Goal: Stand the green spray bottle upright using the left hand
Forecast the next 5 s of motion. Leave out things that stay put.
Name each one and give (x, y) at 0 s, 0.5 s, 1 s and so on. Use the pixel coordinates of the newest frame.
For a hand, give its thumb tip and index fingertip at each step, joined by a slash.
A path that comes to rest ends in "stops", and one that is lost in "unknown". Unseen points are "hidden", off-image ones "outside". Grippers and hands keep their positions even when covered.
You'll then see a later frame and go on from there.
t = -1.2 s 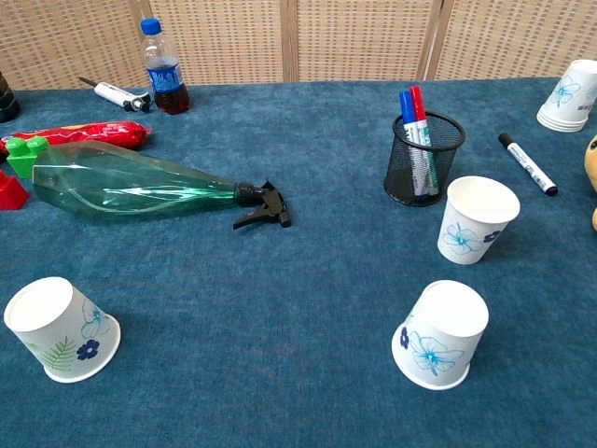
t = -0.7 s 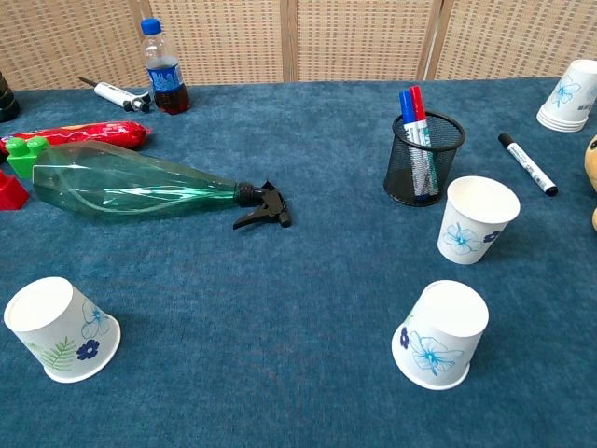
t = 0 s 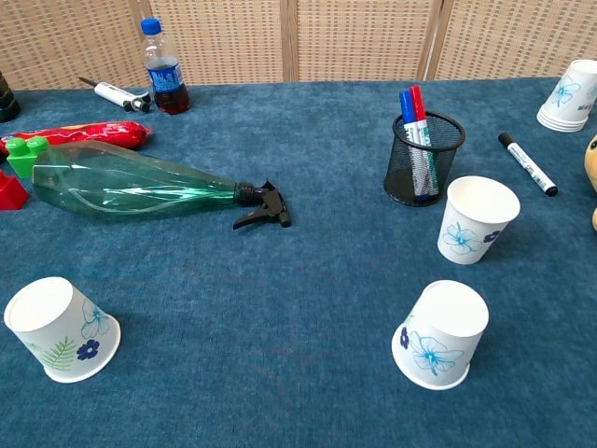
green spray bottle: (147, 185) (147, 185) (147, 185) (147, 185) (147, 185) (142, 189) (143, 190) (160, 161) (155, 111) (139, 93) (168, 116)
left robot hand: outside (73, 120)/(133, 46) (138, 143)/(190, 78) (194, 178)/(237, 123) (206, 204)/(243, 158) (207, 216)/(234, 178) (211, 208)/(228, 175) (221, 145)/(225, 107) (173, 48)/(171, 19) (110, 6)/(116, 1) (150, 29)/(147, 8)

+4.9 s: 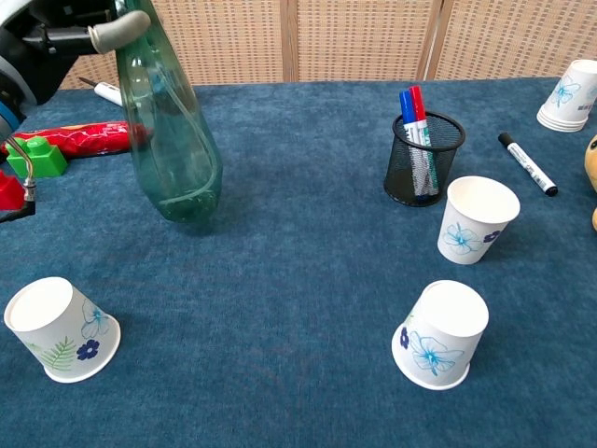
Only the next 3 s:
green spray bottle: (165, 111) (176, 130) (171, 136) (165, 137) (172, 138) stops
left robot hand: (145, 19)/(142, 3) (162, 57)/(162, 23) (153, 67)/(155, 28) (142, 64)/(164, 32) (106, 35)/(104, 4) (51, 11)/(84, 5) outside

